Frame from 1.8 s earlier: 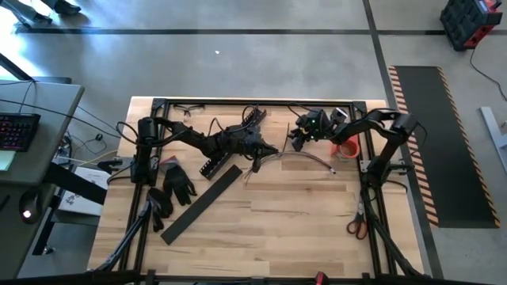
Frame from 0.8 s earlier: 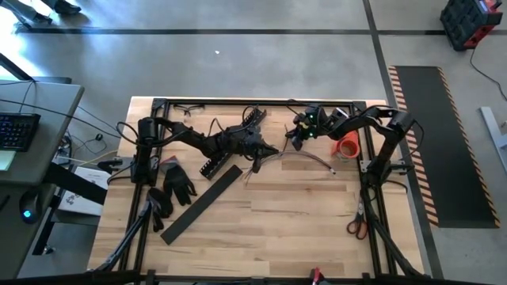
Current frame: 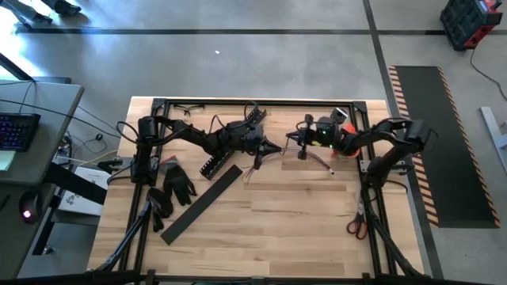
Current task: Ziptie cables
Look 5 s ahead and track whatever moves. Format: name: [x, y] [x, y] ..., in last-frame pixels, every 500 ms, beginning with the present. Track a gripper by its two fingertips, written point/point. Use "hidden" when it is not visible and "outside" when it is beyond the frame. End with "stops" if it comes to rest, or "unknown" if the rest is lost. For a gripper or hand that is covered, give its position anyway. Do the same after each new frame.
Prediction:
black zip tie: [285, 146] [284, 150] [284, 152] stops
robot's left gripper: [281, 149]/[281, 149] [287, 154]/[287, 154] [286, 157]/[286, 157] [286, 157]/[286, 157] [286, 158]/[286, 158] [286, 159]/[286, 159] [286, 159]/[286, 159] [286, 159]/[286, 159] [285, 157]/[285, 157] [285, 160]/[285, 160] [287, 163]/[287, 163]
robot's right gripper: [285, 136]/[285, 136] [283, 143]/[283, 143] [285, 142]/[285, 142] [284, 144]/[284, 144] [282, 145]/[282, 145] [282, 146]/[282, 146] [283, 146]/[283, 146] [282, 149]/[282, 149] [281, 152]/[281, 152] [281, 155]/[281, 155] [290, 160]/[291, 149]

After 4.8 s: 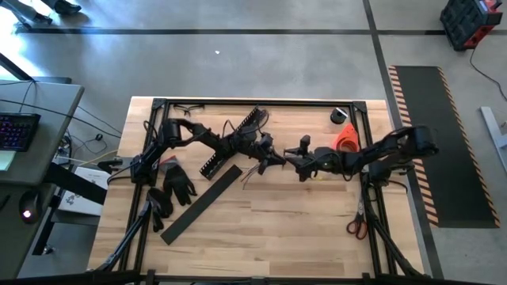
robot's right gripper: [284, 158]/[284, 152] [293, 168]/[297, 159] [289, 170]/[294, 162] [290, 164]/[293, 159] [292, 161]/[292, 161] [295, 156]/[295, 156] [296, 159]/[296, 158] [296, 168]/[299, 162] [294, 162]/[297, 158] stops

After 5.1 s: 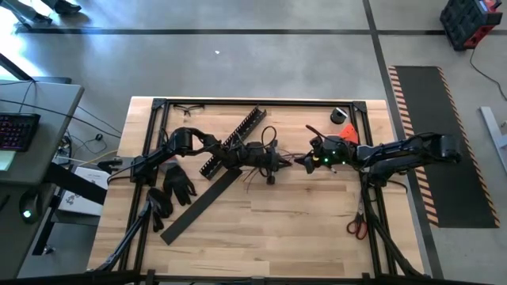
robot's right gripper: [294, 160]/[294, 160] [296, 162]/[296, 162] [298, 164]/[298, 164] [299, 162]/[299, 162] [296, 164]/[296, 164] [295, 166]/[295, 166] [294, 166]/[294, 166] [294, 166]/[294, 166] [297, 171]/[299, 165] [295, 166]/[298, 158] [293, 160]/[293, 159]

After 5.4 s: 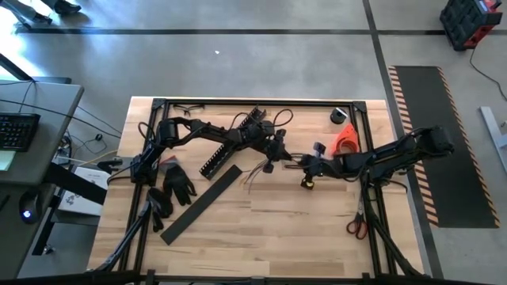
robot's right gripper: [297, 163]/[297, 163] [309, 175]/[309, 175] [293, 167]/[296, 158] [292, 163]/[293, 162] [308, 177]/[308, 177] [307, 173]/[308, 171] [291, 167]/[293, 160] [290, 163]/[291, 163] [303, 177]/[303, 177] [324, 176]/[326, 174] [291, 167]/[295, 158]

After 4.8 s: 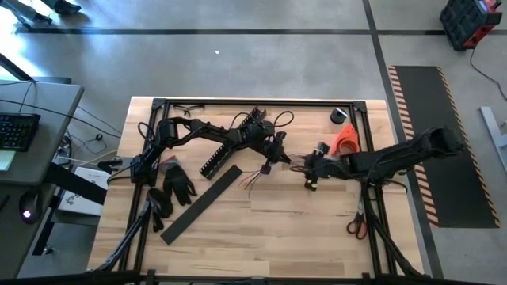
robot's right gripper: [299, 168]/[302, 159] [289, 165]/[290, 161] [293, 168]/[293, 168] [309, 178]/[309, 178] [301, 172]/[305, 163] [288, 167]/[290, 161] [290, 165]/[290, 163] [301, 174]/[301, 174] [309, 180]/[309, 180] [296, 168]/[301, 159] [287, 165]/[289, 159]

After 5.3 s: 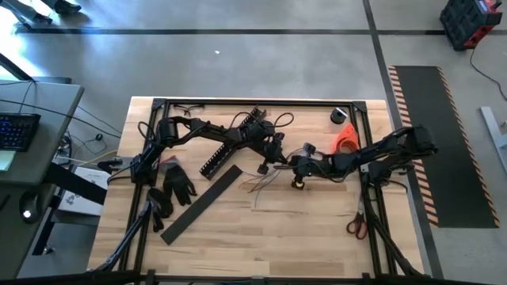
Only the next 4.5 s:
black zip tie: [306, 171] [322, 183] [317, 181] [316, 189] stops
bundle of coloured wires: [284, 164] [291, 172] stops
black slotted cable duct: [233, 142] [233, 142] [233, 142] [233, 142] [233, 142] [232, 142] [246, 152] [248, 155] [249, 156] [250, 161]
robot's left gripper: [286, 162]/[286, 162] [285, 160]/[285, 160] [286, 162]/[286, 162] [280, 151]/[280, 151] [246, 132]/[248, 135] [237, 139]/[240, 144] [248, 157]/[248, 157] [251, 158]/[251, 160] [254, 158]/[254, 165] [260, 163]/[260, 169]
robot's right gripper: [288, 165]/[288, 164] [296, 175]/[296, 175] [292, 173]/[292, 173] [291, 175]/[293, 164] [284, 174]/[285, 162] [283, 179]/[283, 166] [291, 175]/[292, 161] [312, 167]/[318, 157] [317, 158]/[324, 149] [318, 164]/[322, 159]

